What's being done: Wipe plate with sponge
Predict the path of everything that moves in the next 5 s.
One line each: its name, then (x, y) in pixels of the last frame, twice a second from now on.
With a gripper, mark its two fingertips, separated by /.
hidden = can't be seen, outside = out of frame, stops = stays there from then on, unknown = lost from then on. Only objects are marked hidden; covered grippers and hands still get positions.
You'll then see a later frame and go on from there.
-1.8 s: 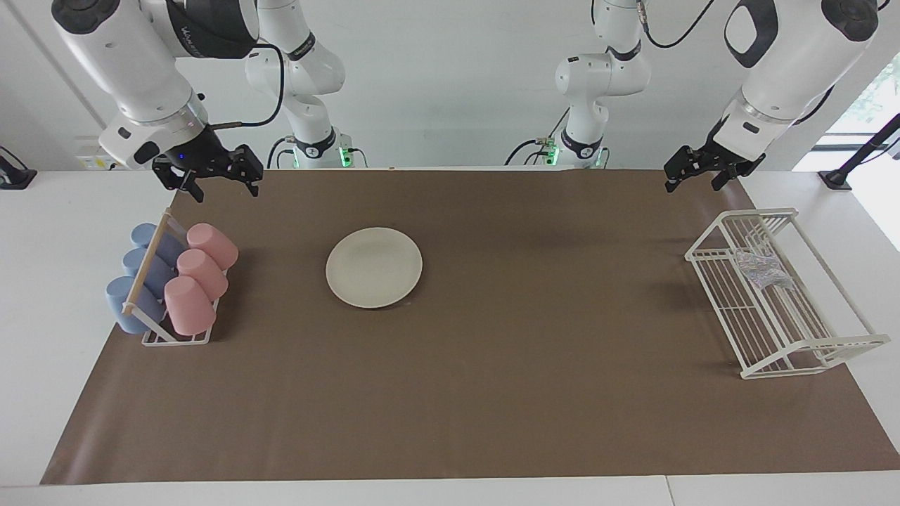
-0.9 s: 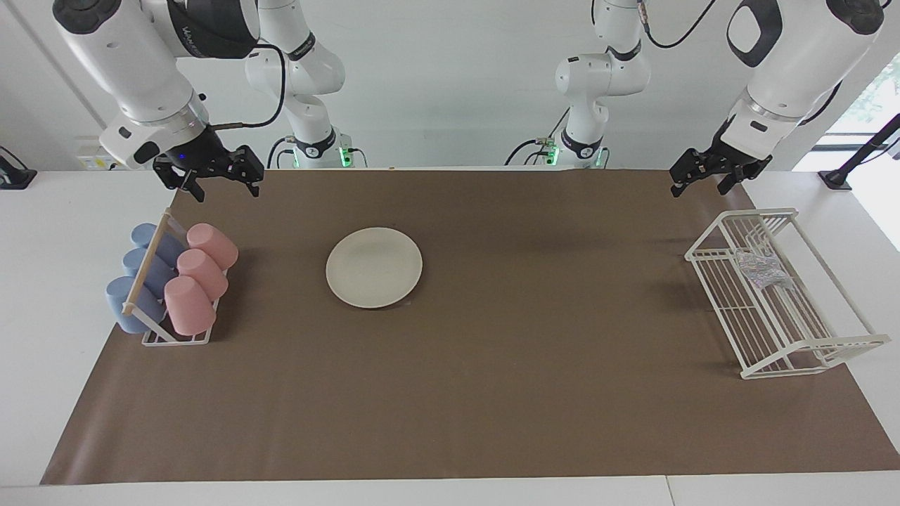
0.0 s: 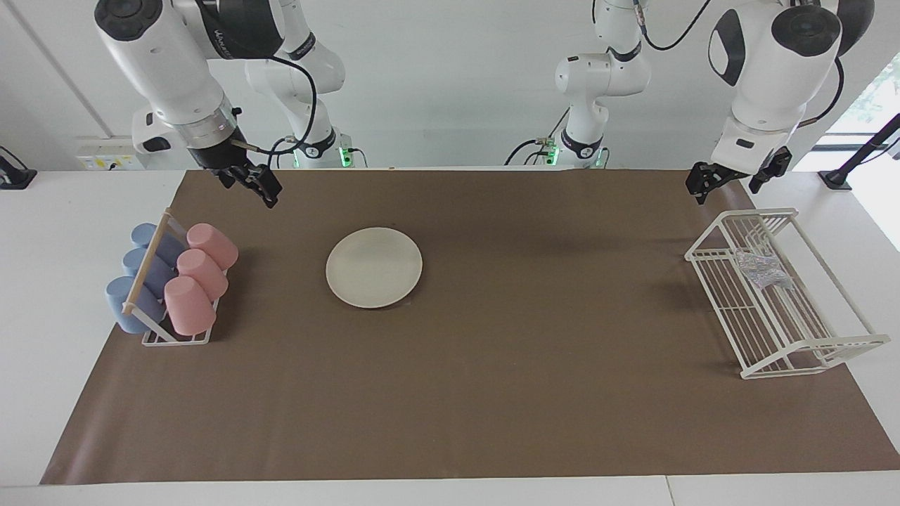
silver mesh sponge: (762, 270) (762, 270) (762, 270) (763, 270) (766, 274) (774, 266) (740, 237) (677, 204) (621, 184) (573, 176) (536, 176)
robot's left gripper: (703, 199)/(752, 188) (720, 246)/(772, 231) (731, 280)/(781, 266) (731, 286)/(780, 271) (758, 283)/(769, 279) (775, 274)/(778, 273) (736, 235)/(738, 234) (691, 206)/(692, 206) (634, 187)/(634, 187) (593, 179)/(592, 180) (552, 179)/(552, 180)
robot's right gripper: (232, 186)/(272, 204) (250, 181)/(287, 202) (296, 172)/(321, 202) (340, 166)/(357, 199) (409, 160)/(424, 197) (451, 159)/(461, 195) (473, 155)/(484, 190) (476, 154)/(486, 189) (484, 153)/(493, 188) (512, 159)/(522, 191) (527, 155)/(538, 186)

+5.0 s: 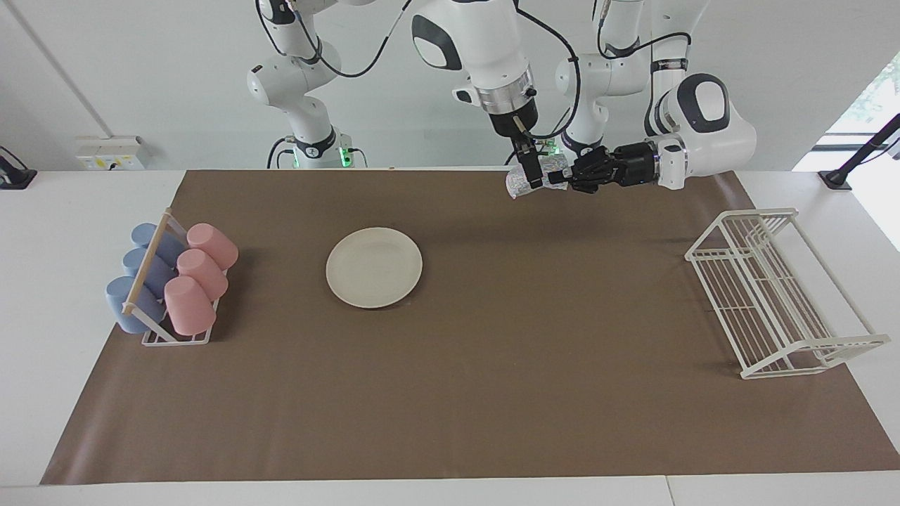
silver mesh sponge: (536, 176) (535, 178) (534, 179) (534, 177) (534, 176) (528, 183) (493, 217) (446, 244) (415, 253) (393, 260) (374, 267)
robot's left gripper: (552, 179)/(552, 180) (550, 180)/(550, 181) (551, 180)/(551, 181) (551, 179)/(551, 180) (550, 177)/(549, 179) (557, 166)/(552, 187) (561, 164)/(554, 188) (560, 165)/(555, 189) (557, 185)/(569, 200) (568, 197)/(595, 205) (575, 201)/(603, 207)
robot's right gripper: (527, 155)/(538, 186) (525, 152)/(535, 182) (525, 154)/(535, 184) (529, 170)/(536, 190) (532, 181)/(533, 184) (531, 182)/(532, 185) (489, 221)/(490, 225) (434, 253)/(435, 256) (405, 259)/(406, 262) (390, 263)/(392, 265) (369, 269)/(371, 272)

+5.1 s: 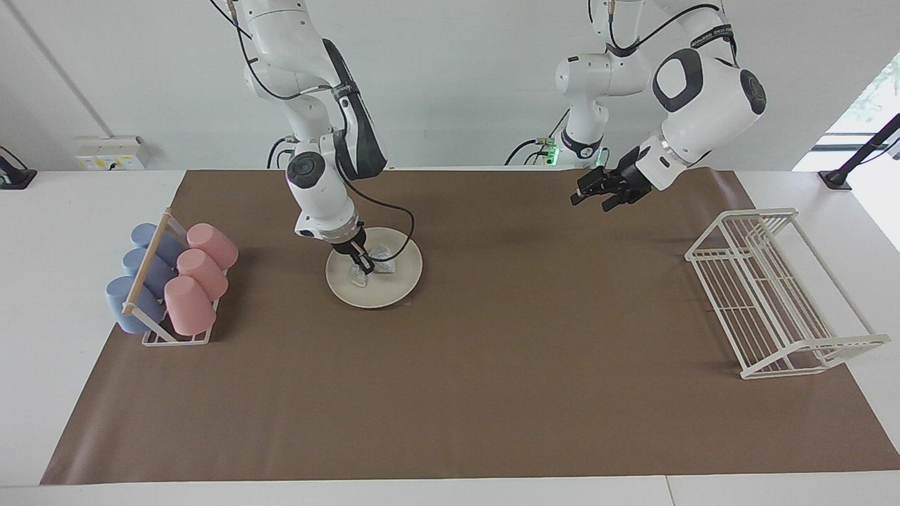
silver mesh sponge: (373, 267) (360, 270) (397, 260) (379, 269) (365, 271) (400, 259) (409, 248) (445, 203) (450, 167) (466, 169) (468, 169)
robot's left gripper: (575, 202)/(604, 208) (576, 203)/(604, 209) (576, 203)/(605, 209) (576, 203)/(605, 209) (578, 204)/(605, 209) (583, 210)/(607, 213) (586, 212)/(609, 214) (590, 207)/(602, 213) (573, 188)/(576, 204) (534, 165)/(536, 187) (501, 150)/(507, 176)
robot's right gripper: (367, 270)/(369, 272) (352, 274)/(354, 277) (396, 262)/(398, 264) (372, 272)/(374, 274) (359, 276)/(361, 279) (394, 263)/(396, 265) (403, 255)/(405, 258) (442, 206)/(444, 209) (451, 171)/(451, 175) (464, 172)/(464, 176) (465, 172)/(466, 175)

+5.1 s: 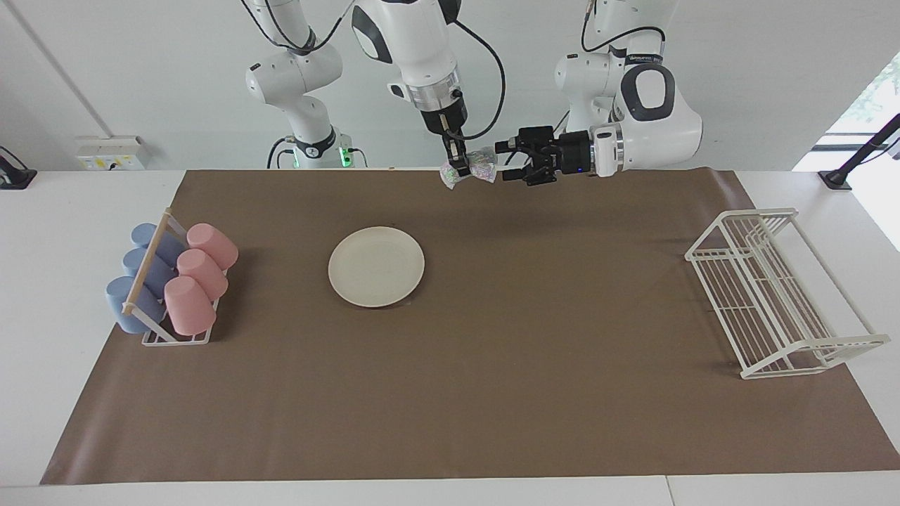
silver mesh sponge: (468, 169) (468, 169) (469, 169) (471, 170) (478, 177) (504, 192) (548, 205) (587, 206) (622, 196) (663, 188) (721, 196)
robot's left gripper: (499, 149)/(505, 175) (487, 151)/(491, 167) (483, 158)/(483, 160) (484, 159)/(484, 160) (491, 169)/(492, 170) (517, 184)/(519, 185) (553, 192)/(555, 193) (590, 193)/(592, 193) (621, 182)/(624, 181) (651, 177)/(653, 176) (704, 183)/(706, 182)
robot's right gripper: (465, 172)/(466, 175) (465, 172)/(466, 175) (465, 172)/(466, 175) (459, 159)/(471, 181) (410, 175)/(442, 191) (331, 212)/(372, 216) (262, 225)/(306, 220) (241, 232)/(290, 225) (229, 210)/(277, 204) (213, 196)/(263, 189) (196, 195)/(247, 189)

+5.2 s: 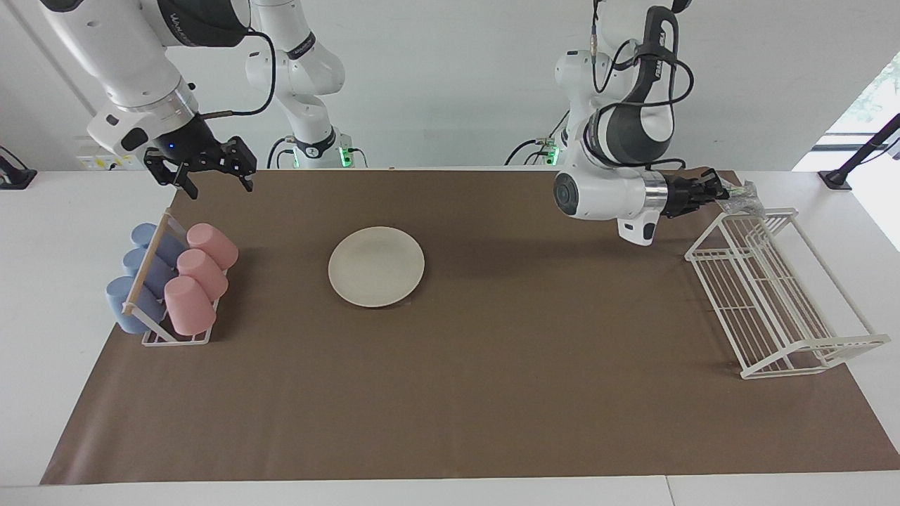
silver mesh sponge: (742, 198) (765, 240) (777, 269) (768, 271) stops
robot's left gripper: (724, 195)/(726, 193) (759, 246)/(761, 244) (760, 263)/(762, 261) (750, 265)/(752, 264) (734, 277)/(762, 256) (729, 280)/(764, 252) (726, 271)/(764, 241) (714, 223)/(757, 197) (687, 180)/(730, 169) (676, 198)/(716, 190) (672, 187)/(714, 179)

